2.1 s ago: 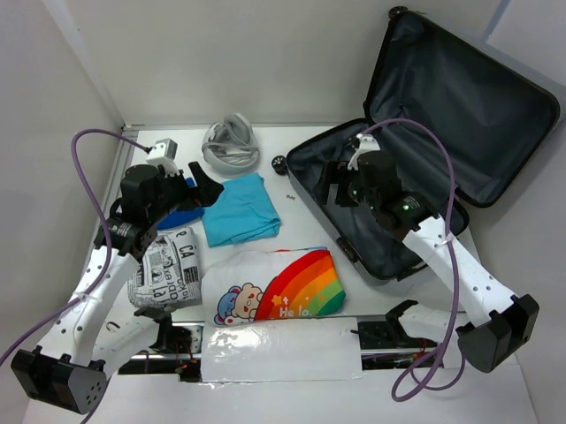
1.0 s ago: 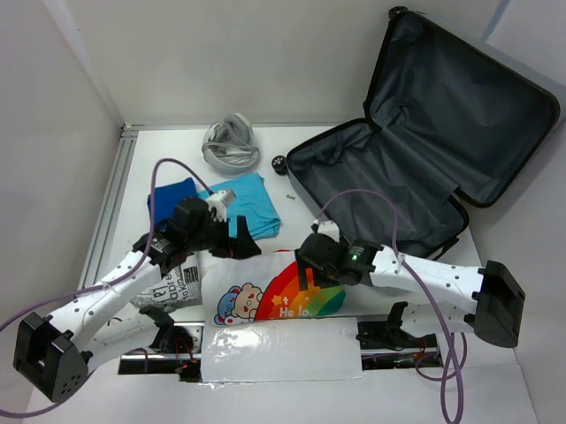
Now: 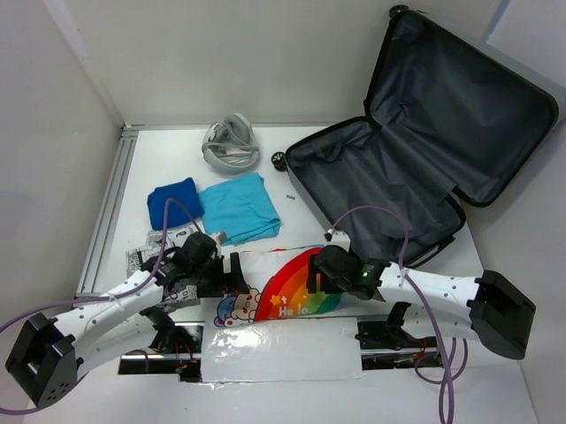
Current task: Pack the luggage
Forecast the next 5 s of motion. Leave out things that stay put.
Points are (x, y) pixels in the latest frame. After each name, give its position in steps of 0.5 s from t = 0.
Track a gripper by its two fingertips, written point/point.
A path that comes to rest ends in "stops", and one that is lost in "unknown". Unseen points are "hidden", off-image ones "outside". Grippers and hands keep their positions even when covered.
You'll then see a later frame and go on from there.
white rainbow cartoon garment: (271, 285) (269, 280) (301, 246) (358, 222) (371, 224) (389, 223) stops
robot's left gripper: (224, 294)/(248, 291) (224, 294)/(248, 291) (234, 248)/(259, 249) (235, 234)/(261, 237) (233, 234)/(259, 236) (236, 234)/(262, 236) (239, 233)/(264, 235) (239, 234)/(264, 236) (240, 231)/(265, 235) (243, 232)/(267, 236) (237, 227)/(263, 229)
robot's right gripper: (307, 285)/(331, 283) (300, 281)/(300, 281) (345, 218)/(345, 218) (409, 195)/(409, 195) (441, 205)/(441, 205) (433, 203)/(433, 203) (428, 194)/(439, 190) (433, 170)/(440, 168) (430, 213)/(432, 213) (416, 201)/(430, 202) (351, 215)/(382, 216)

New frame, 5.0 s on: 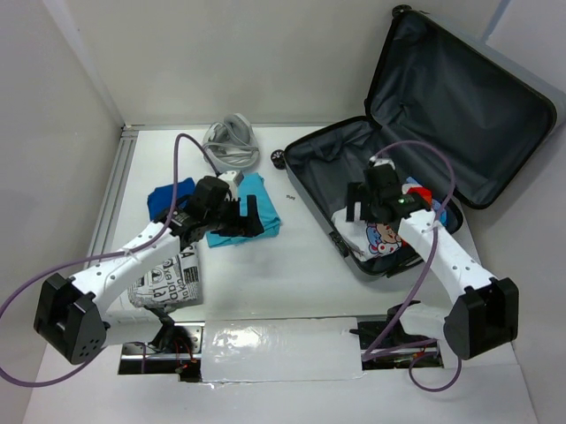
newspaper-print garment: (164, 269) (164, 269) (164, 269) (164, 269) (168, 270) (196, 276) (255, 291) (258, 292) (261, 292) (261, 292) (263, 266)
robot's left gripper: (236, 227)/(263, 229) (222, 227)/(250, 223) (186, 228)/(213, 215) (145, 238)/(171, 216) (146, 245)/(172, 224) (158, 247)/(185, 230) (187, 243)/(213, 232) (210, 283)/(234, 276) (213, 309)/(237, 302) (226, 312)/(236, 308) (225, 279)/(252, 273)
robot's right gripper: (351, 215)/(382, 216) (346, 241)/(364, 244) (270, 201)/(300, 189) (201, 232)/(222, 216) (181, 251)/(194, 242) (213, 260)/(217, 257) (281, 294)/(304, 285) (280, 250)/(305, 237) (276, 276)/(293, 260) (271, 281)/(276, 275) (272, 259)/(277, 253)

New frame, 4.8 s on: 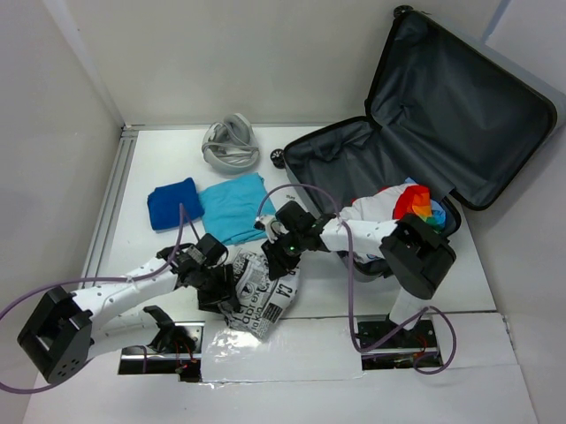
newspaper-print garment: (259, 292) (279, 236) (306, 190) (335, 157) (362, 167) (369, 164) (371, 163) (369, 164) (366, 166) (369, 167) (371, 167)
robot's left gripper: (221, 310)/(240, 305) (227, 237)/(254, 232) (212, 230)/(240, 222) (216, 231)/(243, 223) (215, 232)/(242, 223) (217, 233)/(243, 224) (220, 232)/(246, 224) (221, 232)/(247, 224) (220, 232)/(246, 224) (215, 228)/(241, 220) (205, 230)/(232, 221)
robot's right gripper: (270, 278)/(274, 273) (292, 210)/(298, 206) (334, 153)/(341, 152) (346, 151)/(354, 152) (370, 171)/(377, 174) (375, 170)/(380, 175) (378, 174)/(381, 180) (377, 166)/(388, 189) (395, 160)/(408, 179) (338, 153)/(363, 148) (323, 167)/(341, 154)

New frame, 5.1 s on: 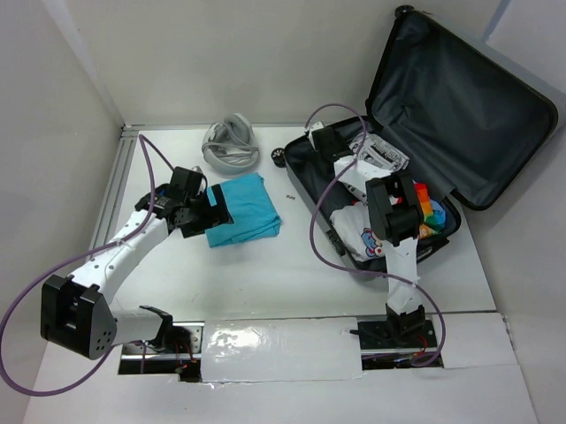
robot's left gripper: (204, 230)/(231, 220) (204, 231)/(230, 221) (205, 231)/(231, 221) (200, 230)/(226, 219) (160, 215)/(183, 195) (149, 220)/(167, 197) (141, 224)/(154, 209) (152, 222)/(160, 214) stops
robot's right gripper: (330, 168)/(348, 156) (344, 162)/(345, 161) (351, 152)/(357, 152) (342, 140)/(370, 136) (267, 147)/(290, 134) (229, 217)/(247, 202) (214, 203)/(233, 187) (183, 200)/(202, 186) (182, 199)/(198, 186) (180, 203)/(189, 194) (176, 203)/(182, 196)

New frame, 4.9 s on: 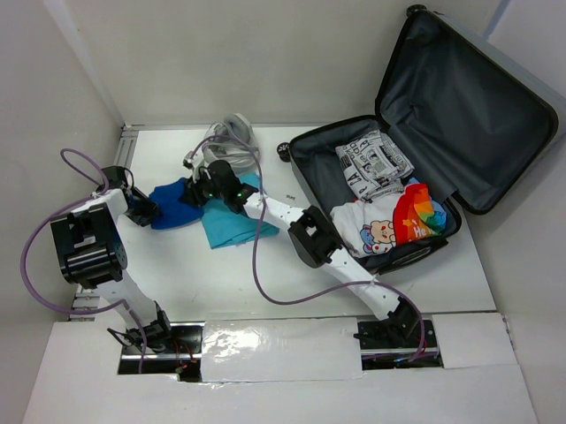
dark blue folded cloth: (175, 204) (174, 203) (198, 184) (287, 121) (316, 131) (337, 130) (326, 143) (325, 154) (325, 168) (327, 172) (327, 173)
robot's left gripper: (155, 220)/(160, 213) (155, 220)/(160, 213) (145, 214)/(161, 191) (139, 204)/(156, 180) (140, 204)/(157, 181) (141, 206)/(158, 183) (138, 204)/(156, 182) (137, 204)/(155, 181) (137, 203)/(155, 180) (139, 203)/(157, 181) (144, 204)/(162, 182)
robot's right gripper: (178, 202)/(183, 196) (171, 201)/(172, 198) (182, 179)/(185, 176) (286, 109)/(290, 110) (323, 124)/(327, 126) (348, 120)/(351, 123) (334, 129)/(337, 131) (334, 146)/(336, 148) (334, 164)/(343, 172) (353, 155)/(368, 166) (345, 167)/(346, 167)

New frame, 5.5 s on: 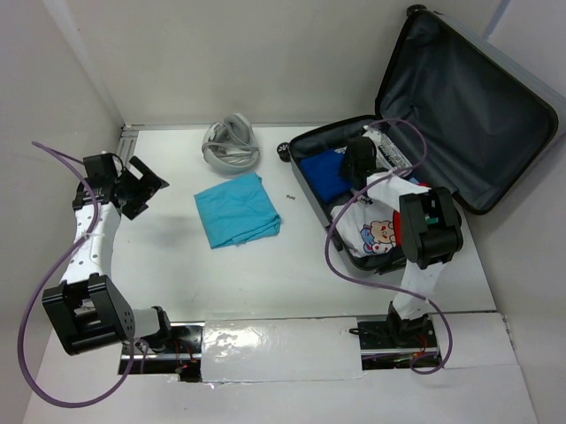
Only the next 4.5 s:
turquoise folded shirt: (237, 211) (237, 211) (237, 211) (237, 212) (237, 215) (238, 216) (248, 219) stops
robot's left gripper: (148, 204)/(167, 183) (177, 211)/(198, 194) (201, 229)/(220, 216) (203, 230)/(221, 218) (204, 228)/(222, 217) (203, 228)/(222, 217) (193, 217)/(215, 203) (194, 222)/(216, 209) (191, 228)/(214, 213) (181, 231)/(205, 215)
robot's right gripper: (343, 167)/(353, 170) (285, 150)/(314, 145) (255, 203)/(276, 195) (247, 205)/(266, 197) (250, 211)/(256, 209) (254, 207)/(254, 207) (260, 200)/(260, 200) (271, 206)/(295, 198) (258, 258)/(262, 228) (255, 254)/(256, 227)

